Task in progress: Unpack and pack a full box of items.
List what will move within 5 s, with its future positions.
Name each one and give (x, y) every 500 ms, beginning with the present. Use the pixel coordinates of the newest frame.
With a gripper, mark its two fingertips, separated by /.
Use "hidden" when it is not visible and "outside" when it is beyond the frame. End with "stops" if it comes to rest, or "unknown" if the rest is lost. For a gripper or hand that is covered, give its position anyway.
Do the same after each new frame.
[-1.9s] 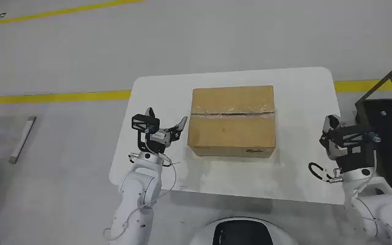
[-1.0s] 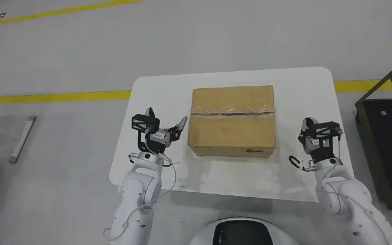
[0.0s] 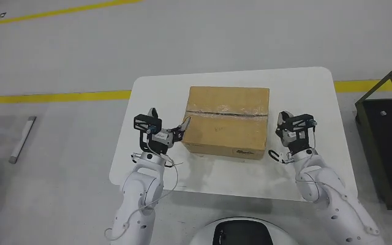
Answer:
clear packing tape strip: (227, 115) (227, 115) (227, 115) (227, 115) (227, 115) (227, 115) (227, 115) (227, 115) (226, 114) (218, 109) (205, 101)
robot's left gripper: (153, 110)/(192, 120) (195, 106)/(231, 126) (195, 106)/(231, 126) (228, 103)/(262, 130) (239, 99)/(271, 127) (243, 100)/(272, 131) (243, 104)/(261, 128) (246, 103)/(260, 127) (248, 105)/(256, 118) (252, 105)/(252, 105) (249, 88)/(249, 89)
robot's right gripper: (278, 113)/(278, 113) (316, 124)/(316, 124) (322, 132)/(323, 132) (325, 131)/(325, 131) (328, 133)/(329, 133) (322, 133)/(322, 133) (323, 134)/(323, 134) (323, 134)/(323, 134) (320, 134)/(320, 134) (318, 133)/(318, 133) (320, 131)/(321, 131)

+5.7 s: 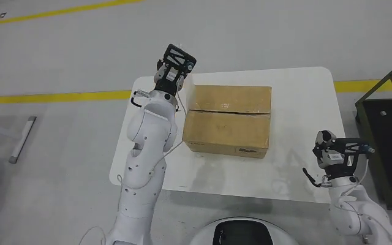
brown cardboard box: (228, 121) (228, 120) (228, 119) (228, 118) (228, 118) (228, 118) (229, 118) (229, 119) (230, 119) (232, 123) (235, 132)
clear packing tape strip: (187, 91) (186, 95) (184, 98) (183, 102) (183, 102) (183, 102) (183, 103) (183, 103) (183, 104) (184, 109) (185, 117)
robot's left gripper: (180, 52)/(180, 52) (148, 61)/(148, 61) (124, 70)/(133, 74) (112, 71)/(152, 88) (149, 97)/(163, 107) (163, 109)/(163, 109) (160, 112)/(160, 112) (175, 119)/(175, 119) (186, 127)/(187, 127) (191, 134)/(192, 135) (192, 143)/(193, 143)
robot's right gripper: (318, 131)/(318, 131) (313, 131)/(313, 131) (313, 133)/(314, 133) (313, 133)/(314, 133) (313, 125)/(314, 125) (308, 123)/(308, 123) (298, 123)/(298, 123) (278, 124)/(279, 124) (269, 129)/(270, 128) (268, 133)/(268, 133) (274, 140)/(275, 140)

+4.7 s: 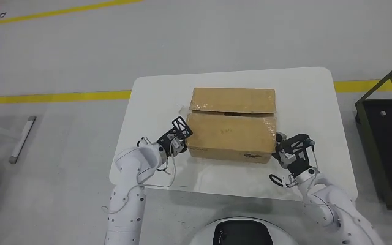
brown cardboard box: (232, 125) (236, 137) (236, 138) (236, 138) (236, 138) (236, 138) (236, 138) (236, 137) (236, 136) (234, 134) (235, 141)
clear packing tape strip: (184, 111) (184, 122) (183, 126) hidden hidden hidden hidden (181, 121) (181, 121) (179, 118) hidden
robot's left gripper: (192, 136)/(192, 136) (189, 147)/(192, 152) (159, 118)/(182, 149) (188, 91)/(213, 127) (201, 93)/(225, 130) (224, 102)/(239, 142) (220, 99)/(230, 136) (221, 101)/(227, 132) (224, 102)/(230, 139) (222, 102)/(229, 128) (227, 115)/(227, 116)
robot's right gripper: (269, 135)/(269, 135) (278, 144)/(278, 144) (279, 147)/(297, 140) (294, 140)/(315, 134) (301, 138)/(321, 135) (307, 134)/(312, 133) (308, 136)/(316, 134) (304, 136)/(310, 134) (305, 136)/(308, 135) stops

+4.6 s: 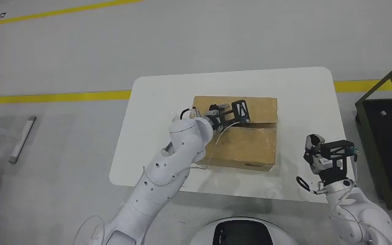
brown cardboard box: (233, 133) (235, 143) (235, 148) (235, 140) stops
robot's left gripper: (223, 104)/(228, 123) (228, 118)/(228, 119) (218, 100)/(224, 121) (208, 68)/(220, 104) (203, 76)/(217, 109) (203, 70)/(223, 105) (193, 85)/(219, 121) (189, 91)/(218, 125) stops
robot's right gripper: (305, 136)/(307, 135) (305, 135)/(306, 135) (305, 135)/(306, 135) (309, 135)/(309, 135) (307, 135)/(307, 135) (308, 129)/(309, 129) (286, 142)/(286, 142) (280, 146)/(280, 145) (277, 148)/(281, 143) (271, 154)/(279, 144) (270, 155)/(278, 145)

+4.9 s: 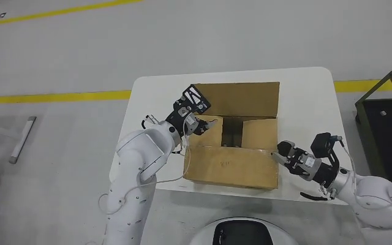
brown cardboard box: (233, 138) (233, 139) (233, 140) (231, 133) (229, 127) (230, 128) (230, 129) (230, 129) (231, 131) (232, 138) (232, 142)
robot's left gripper: (189, 91)/(218, 125) (189, 91)/(218, 125) (189, 91)/(218, 125) (189, 91)/(218, 125) (189, 91)/(218, 125) (194, 99)/(222, 134) (203, 110)/(224, 148) (212, 117)/(228, 160) (220, 126)/(233, 172) (198, 115)/(215, 157) (198, 109)/(220, 149)
robot's right gripper: (270, 156)/(277, 146) (264, 157)/(272, 145) (267, 159)/(267, 159) (274, 136)/(274, 136) (274, 138)/(274, 138) (275, 142)/(275, 141) (276, 144)/(276, 143) (295, 143)/(310, 117) (274, 152)/(284, 133) (268, 174)/(268, 173) (264, 182)/(264, 182)

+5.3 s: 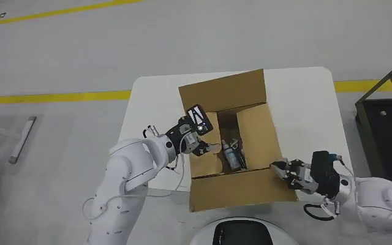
brown cardboard box: (232, 142) (232, 142) (232, 142) (223, 146) (221, 148) (220, 150) (230, 149) (232, 148) (229, 148) stops
clear packing tape strip: hidden hidden (179, 134) (172, 131) (170, 129) (170, 128) (175, 130) hidden hidden hidden hidden
small white spray bottle: (231, 156) (231, 156) (231, 156) (223, 159) (220, 160) (218, 160) (226, 159) (229, 159) stops
small dark tool: (239, 154) (239, 154) (239, 154) (231, 157) (228, 159) (226, 159) (234, 158) (237, 158) stops
robot's left gripper: (198, 109)/(220, 149) (200, 110)/(224, 149) (206, 108)/(234, 142) (206, 108)/(234, 142) (195, 125)/(221, 156) (188, 130)/(206, 152) (203, 135)/(204, 136) (179, 114)/(207, 134) (149, 103)/(183, 128) (143, 110)/(173, 134) (147, 99)/(180, 124)
robot's right gripper: (268, 166)/(268, 165) (291, 138)/(292, 138) (284, 144)/(284, 144) (268, 159)/(268, 159) (263, 162)/(264, 161) (270, 154)/(270, 153) (278, 143)/(279, 143) (267, 143)/(267, 143) (262, 146)/(262, 146) (262, 146)/(262, 145) (270, 137)/(270, 137)

